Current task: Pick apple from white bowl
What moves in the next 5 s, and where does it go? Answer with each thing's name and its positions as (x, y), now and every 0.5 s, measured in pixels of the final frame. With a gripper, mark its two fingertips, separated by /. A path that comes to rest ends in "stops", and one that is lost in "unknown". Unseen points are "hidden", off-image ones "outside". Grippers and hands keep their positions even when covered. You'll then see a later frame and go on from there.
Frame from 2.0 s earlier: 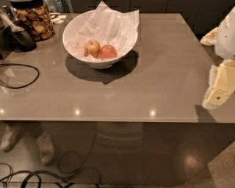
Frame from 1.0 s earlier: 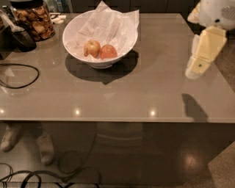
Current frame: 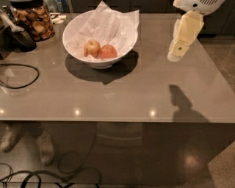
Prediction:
robot gripper: (173, 59)/(174, 4) (163, 45)/(166, 0) (155, 33)/(158, 0) (140, 33)/(145, 0) (126, 33)/(131, 0) (115, 35)/(120, 1) (109, 39)/(113, 5) (106, 42)/(111, 11) (105, 47)/(109, 17) (107, 54)/(111, 23) (107, 57)/(111, 26)

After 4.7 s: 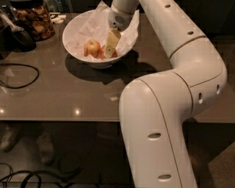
robot gripper: (108, 56)/(112, 25) (107, 57)/(111, 26) (107, 58)/(111, 27) (106, 57)/(110, 27) (104, 54)/(108, 24) (104, 57)/(108, 27) (106, 59)/(109, 30) (108, 61)/(111, 33) (108, 62)/(111, 35) (108, 62)/(110, 39) (106, 61)/(109, 45)

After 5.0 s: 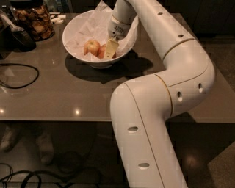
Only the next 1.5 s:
red apple: (107, 53) (108, 47) (107, 44) (106, 44)
robot gripper: (106, 61)/(109, 45) (107, 54)/(109, 38) (106, 52)/(109, 36) (105, 53)/(108, 36)

